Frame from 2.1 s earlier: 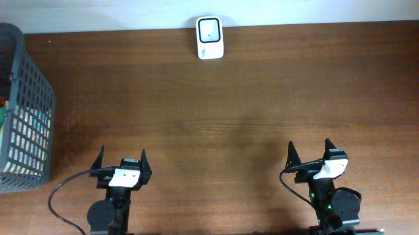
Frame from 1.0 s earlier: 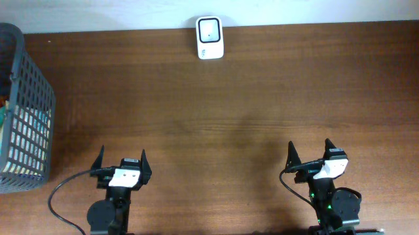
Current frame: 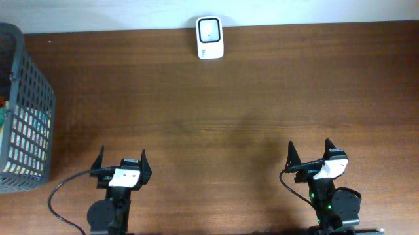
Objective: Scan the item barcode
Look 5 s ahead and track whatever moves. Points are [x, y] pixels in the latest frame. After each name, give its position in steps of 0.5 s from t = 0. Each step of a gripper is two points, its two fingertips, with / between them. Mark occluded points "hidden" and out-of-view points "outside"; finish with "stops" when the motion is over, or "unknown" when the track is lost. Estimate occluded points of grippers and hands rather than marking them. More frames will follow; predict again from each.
pale yellow pouch with blue label: [25, 140] [25, 140] [25, 140] [25, 140] [25, 140] hidden hidden hidden hidden [244, 133] [244, 133]
robot's left gripper: [104, 147]/[140, 151] [100, 148]/[137, 151] [71, 130]/[115, 126] [79, 36]/[122, 43] outside [5, 129]/[24, 119] [14, 119]/[14, 119] outside [222, 93]/[222, 93] [222, 98]/[247, 105] outside/[3, 38]

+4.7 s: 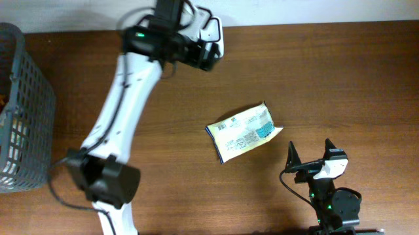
white tube with gold cap: hidden hidden hidden [4, 94] [155, 119] [194, 126] [195, 127] stops
mint green wipes packet: hidden hidden hidden [16, 117] [16, 117] [16, 117] [16, 117] [16, 117] [12, 119] [8, 121] [5, 123]
robot's left gripper: [192, 47]/[221, 57] outside [7, 149]/[29, 140] outside [191, 106]/[191, 106] [158, 38]/[193, 46] outside [20, 111]/[38, 104] outside/[5, 85] [131, 82]/[137, 82] [130, 49]/[162, 53]

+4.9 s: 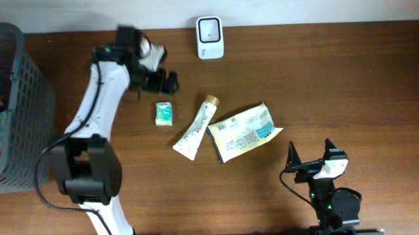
small teal tissue pack: [164, 114] [164, 114] [164, 114] [164, 114] [164, 114] [169, 114] [174, 114] stops
robot's left gripper: [151, 88]/[178, 90] outside outside/[12, 102] outside/[5, 132] outside outside [141, 118]/[147, 117] [90, 26]/[131, 32] outside outside/[13, 118] outside

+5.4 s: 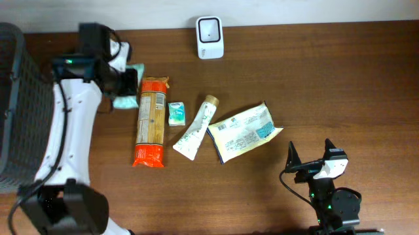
pale yellow pouch with blue label: [244, 133] [244, 133] [250, 135] [255, 136] [255, 136] [255, 136] [250, 96] [244, 47] [239, 6] [245, 4] [251, 2]
white tube with gold cap: [197, 129] [197, 129] [206, 129] [213, 129] stops
small teal tissue pack: [177, 114] [177, 114] [191, 113] [202, 112] stops
orange spaghetti package: [151, 122] [151, 122] [168, 122] [182, 122] stops
mint green wipes packet: [128, 87] [134, 125] [141, 124] [147, 123] stops
robot's left gripper: [129, 86]/[129, 86] [131, 125]/[131, 125] [145, 92]/[176, 95] [71, 64]/[118, 63] [78, 85]/[123, 84] stops
robot's right gripper: [292, 142]/[325, 139] [292, 142]/[325, 139] [292, 142]/[325, 139] [292, 142]/[325, 139] [281, 139]/[313, 131] [281, 123]/[303, 123] [260, 137]/[260, 137] [297, 80]/[297, 80] [248, 15]/[248, 14] [224, 8]/[224, 8] [225, 9]/[225, 9]

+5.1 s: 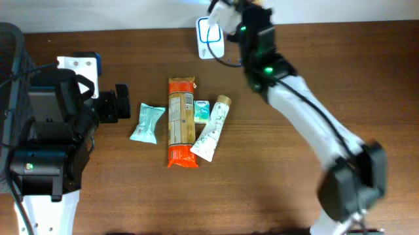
pale yellow pouch with blue label: [252, 2] [292, 82] [329, 129] stops
white tube with gold cap: [212, 129] [212, 129] [212, 129] [217, 131] [224, 132] [229, 129] [236, 125] [238, 123] [238, 126] [237, 129] [240, 130]
small teal tissue pack: [202, 112] [202, 112] [202, 112] [202, 112] [202, 112] hidden hidden hidden hidden hidden [192, 114]
orange spaghetti package: [182, 122] [182, 122] [182, 122] [182, 122] [182, 122] [182, 122] [182, 122] [182, 122] [178, 123] [174, 125] [172, 125]
robot's right gripper: outside [340, 122]/[340, 122] [251, 101]/[266, 104] [221, 122]/[227, 123] [195, 136]/[218, 133] [231, 145]/[231, 145] [219, 126]/[236, 115] [230, 121]/[230, 121] [231, 124]/[242, 125] [224, 113]/[224, 113] [231, 123]/[231, 123]

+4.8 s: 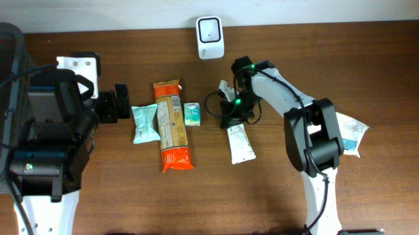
pale yellow pouch with blue label: [329, 129] [329, 129] [329, 129] [329, 129] [329, 129] [329, 129] [329, 129] [329, 129] [336, 130] [339, 129] [341, 128]
white tube with gold cap: [237, 131] [243, 130] [249, 129] [249, 129] [245, 112] [234, 31] [228, 29] [230, 36] [277, 113] [295, 132] [300, 132]
robot's right gripper: [222, 127]/[223, 127] [243, 99]/[259, 98] [265, 133]/[281, 135] [250, 131]/[258, 132] [239, 129]/[240, 129] [237, 41]/[238, 41] [229, 35]/[229, 34] [234, 45]/[234, 44] [274, 121]/[274, 121] [296, 102]/[313, 105] [191, 115]/[204, 116]

